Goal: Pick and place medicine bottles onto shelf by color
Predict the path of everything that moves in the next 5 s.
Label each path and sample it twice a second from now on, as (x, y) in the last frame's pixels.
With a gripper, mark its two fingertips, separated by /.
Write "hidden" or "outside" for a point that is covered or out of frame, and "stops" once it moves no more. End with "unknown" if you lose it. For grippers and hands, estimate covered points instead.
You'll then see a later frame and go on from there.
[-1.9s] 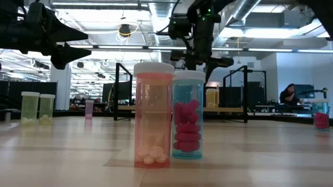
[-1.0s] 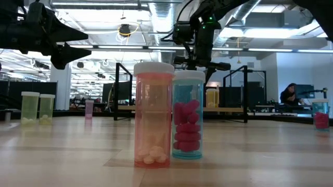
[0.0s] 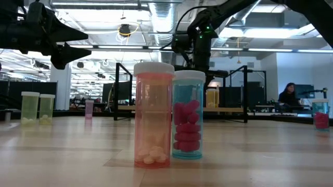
robot's left gripper: (92, 54)/(89, 39) (92, 54)/(89, 39) (92, 54)/(89, 39) (92, 54)/(89, 40) (92, 54)/(89, 40) (92, 54)/(89, 40) (92, 54)/(89, 40) (92, 54)/(89, 40) (92, 54)/(89, 39) (92, 43)/(86, 28) (87, 14)/outside
robot's right gripper: (192, 97)/(200, 98) (188, 97)/(201, 98) (190, 75)/(207, 77) (206, 45)/(221, 51) (228, 34)/(237, 48) (244, 40)/(251, 54) (249, 54)/(255, 68) (250, 65)/(258, 78) (253, 74)/(261, 87) (254, 78)/(263, 90) (254, 78)/(263, 90)

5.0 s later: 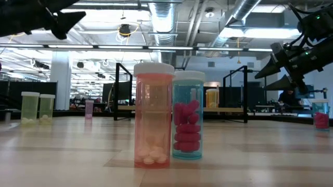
green pill bottle: (46, 109) (46, 109) (46, 109) (46, 109) (46, 109) (46, 109) (46, 109) (46, 109) (46, 109) (55, 104) (83, 99)
robot's left gripper: (87, 14)/outside outside (109, 18)/(115, 1) (98, 53)/(117, 42) (48, 69)/(78, 73) (39, 88)/(71, 92) (36, 102)/(67, 104) (35, 108)/(60, 109) (44, 108)/(54, 109) (53, 104)/(63, 104) (83, 99)/(91, 99)

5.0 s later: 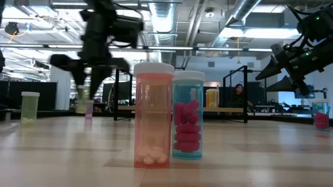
green pill bottle: (83, 99) (113, 92) hidden hidden hidden hidden hidden hidden hidden hidden hidden
robot's left gripper: (83, 99)/(91, 99) (127, 88)/(134, 87) (148, 84)/(153, 84) (153, 91)/(156, 91) (151, 91)/(154, 92) (145, 93)/(147, 93) (143, 98)/(144, 98) (142, 100)/(142, 101) (143, 100)/(144, 101) (146, 94)/(148, 95) (154, 73)/(160, 74)

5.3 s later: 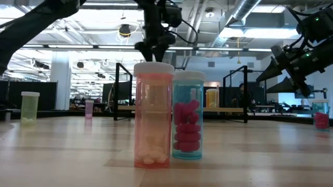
green pill bottle: (30, 108) (30, 108) (30, 108) (30, 108) (30, 108) (30, 108) (30, 108) (28, 107) (44, 97) (83, 85) hidden
robot's left gripper: (150, 68)/(157, 68) (133, 43)/(138, 41) (53, 56)/(58, 55) (16, 82)/(30, 82) (24, 84)/(50, 86) (15, 105)/(45, 106) (19, 111)/(45, 112) (25, 112)/(34, 112) (45, 100)/(53, 99) (82, 88)/(87, 88) (126, 84)/(130, 84)

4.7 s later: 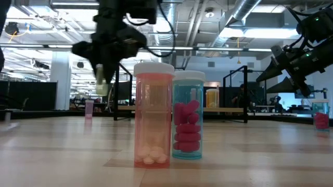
robot's left gripper: (102, 85)/(107, 84) (139, 84)/(142, 84) (144, 87)/(146, 86) (149, 89)/(150, 89) (144, 90)/(145, 90) (144, 92)/(144, 92) (143, 95)/(143, 95) (144, 95)/(144, 95) (142, 100)/(142, 100) stops

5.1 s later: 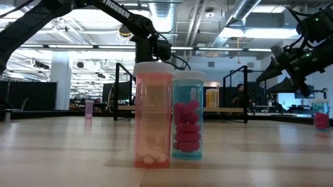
robot's left gripper: (142, 98)/(143, 98) (143, 85)/(144, 84) (146, 66)/(153, 64) (149, 40)/(165, 34) (80, 38)/(100, 36) outside outside outside outside outside outside

